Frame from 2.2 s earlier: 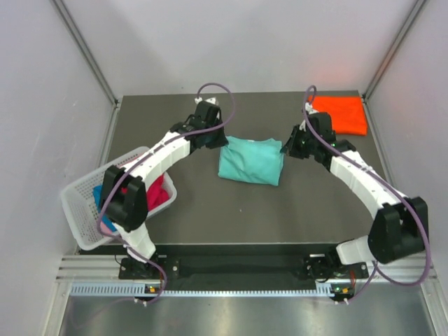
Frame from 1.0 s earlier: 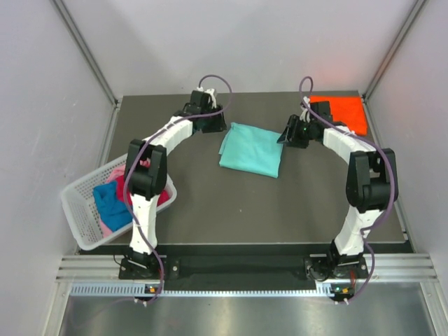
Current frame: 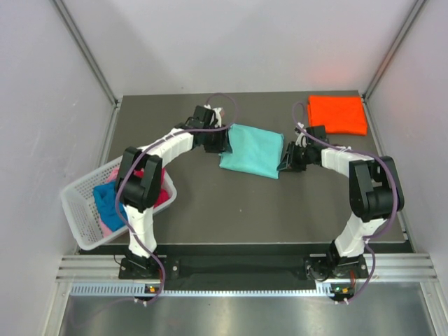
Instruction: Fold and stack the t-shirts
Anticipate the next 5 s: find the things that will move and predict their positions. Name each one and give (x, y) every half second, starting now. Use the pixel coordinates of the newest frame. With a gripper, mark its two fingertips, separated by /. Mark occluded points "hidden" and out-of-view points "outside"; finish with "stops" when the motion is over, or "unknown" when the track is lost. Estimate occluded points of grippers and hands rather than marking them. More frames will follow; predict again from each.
teal folded t-shirt: (252, 150) (252, 151) (252, 152) (252, 153) (253, 158) (254, 163) stops
robot's left gripper: (222, 152)/(232, 152) (212, 144)/(218, 143) (220, 152)/(221, 152) (222, 161)/(222, 161) (228, 178)/(228, 178) (228, 183)/(234, 181) (215, 153)/(219, 151) (214, 157)/(218, 155) (214, 162)/(217, 161) (214, 172)/(216, 171) (220, 172)/(223, 170)
robot's right gripper: (278, 169)/(280, 170) (277, 169)/(281, 170) (276, 168)/(280, 169) (277, 167)/(277, 167) (283, 167)/(290, 169) (262, 174)/(268, 174) (233, 193)/(239, 192) (234, 189)/(239, 188) (233, 189)/(239, 188) (237, 188)/(237, 188) (237, 188)/(237, 188)

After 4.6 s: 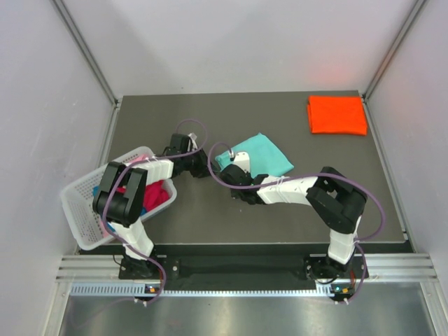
robot's left gripper: (216, 172)/(219, 171) (220, 174)/(222, 172) (221, 173)/(224, 172) (224, 171)/(224, 171) (223, 170)/(223, 170) (222, 169)/(222, 169) (212, 162)/(214, 161) (221, 154)/(223, 153) (218, 154)/(220, 153) (221, 146)/(223, 146) (228, 162)/(229, 161)
robot's right gripper: (237, 188)/(237, 188) (237, 188)/(237, 188) (237, 188)/(237, 188) (238, 188)/(238, 188) (243, 191)/(243, 191) (246, 192)/(246, 192) (246, 193)/(246, 193) (246, 193)/(246, 193) (245, 193)/(246, 193) (241, 189)/(242, 189) (246, 184)/(247, 183)

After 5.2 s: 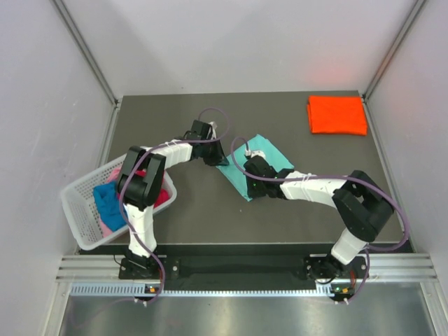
teal folded t-shirt: (255, 167) (255, 167) (255, 167) (255, 167) (254, 166) (254, 165) (246, 165) (246, 165) (244, 167) (242, 170) (241, 170)
robot's left gripper: (226, 164)/(228, 163) (226, 152)/(228, 152) (223, 168)/(225, 168) (219, 152)/(224, 151) (228, 186)/(236, 182) (229, 178)/(230, 178) (211, 165)/(219, 163) (211, 162)/(219, 160) (218, 161)/(225, 160) (245, 171)/(249, 172) (265, 189)/(270, 191)
robot's right gripper: (248, 192)/(249, 192) (245, 187)/(247, 187) (245, 192)/(247, 192) (254, 176)/(258, 176) (278, 154)/(289, 155) (282, 165)/(286, 165) (281, 171)/(289, 172) (278, 156)/(282, 157) (277, 171)/(278, 171) (270, 188)/(275, 189) (287, 176)/(289, 177)

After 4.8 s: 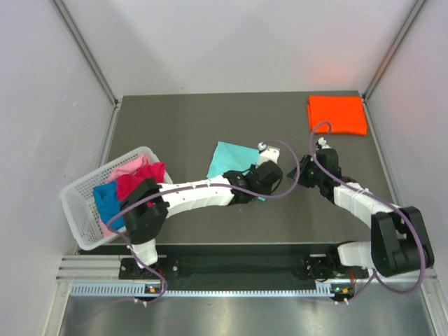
robot's left gripper: (264, 185)/(267, 186) (265, 189)/(269, 191) (269, 186)/(273, 188) (267, 186)/(270, 187) (269, 187)/(269, 187) (265, 191)/(265, 191) (265, 194)/(265, 194) (268, 191)/(269, 191) (273, 183)/(277, 185) (266, 184)/(270, 185) (265, 183)/(268, 184)
robot's right gripper: (288, 175)/(291, 177) (280, 172)/(282, 174) (276, 170)/(279, 171) (275, 168)/(277, 169) (275, 168)/(275, 168) (274, 167)/(274, 167) stops

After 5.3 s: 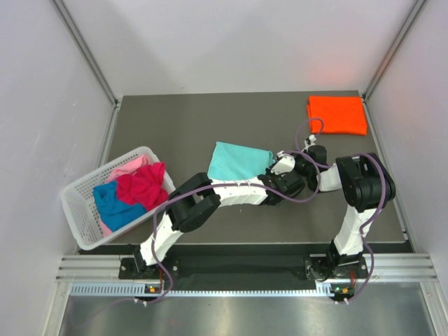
robot's left gripper: (265, 183)/(267, 184) (266, 186)/(266, 186) (266, 189)/(266, 189) (266, 189)/(271, 191) (268, 172)/(273, 174) (218, 148)/(222, 148) (216, 156)/(221, 156) (218, 147)/(224, 147) (215, 160)/(222, 160) (217, 159)/(224, 158) (214, 179)/(219, 178)
robot's right gripper: (274, 164)/(274, 164) (274, 164)/(274, 164) (273, 163)/(273, 163) (275, 161)/(278, 163) (284, 153)/(290, 157) (264, 166)/(272, 168) (272, 176)/(272, 176) (266, 156)/(267, 156) (270, 158)/(271, 158) (265, 151)/(267, 152) (264, 187)/(265, 188)

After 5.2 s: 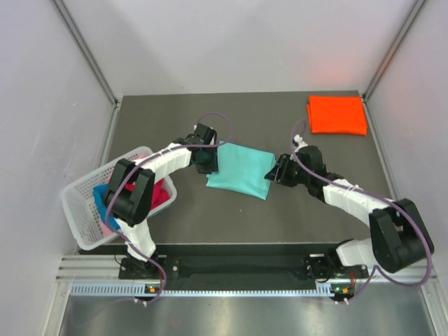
teal folded t-shirt: (241, 170) (241, 170) (240, 169) (251, 158) (278, 138) (306, 121) (320, 115) (332, 111) stops
robot's left gripper: (212, 173)/(218, 172) (211, 153)/(218, 153) (206, 164)/(213, 164) (203, 163)/(210, 163) (200, 166)/(207, 167) (200, 168)/(206, 168) (200, 170)/(207, 170) (200, 170)/(207, 171) (200, 171)/(207, 172) (201, 171)/(208, 171) (201, 162)/(208, 162)
robot's right gripper: (265, 176)/(272, 178) (263, 171)/(275, 175) (267, 173)/(268, 173) (271, 147)/(271, 147) (306, 123)/(306, 123) (324, 104)/(324, 104) (338, 99)/(338, 99) (354, 101)/(354, 101) (355, 108)/(355, 108) (357, 107)/(360, 107) (350, 104)/(372, 113)

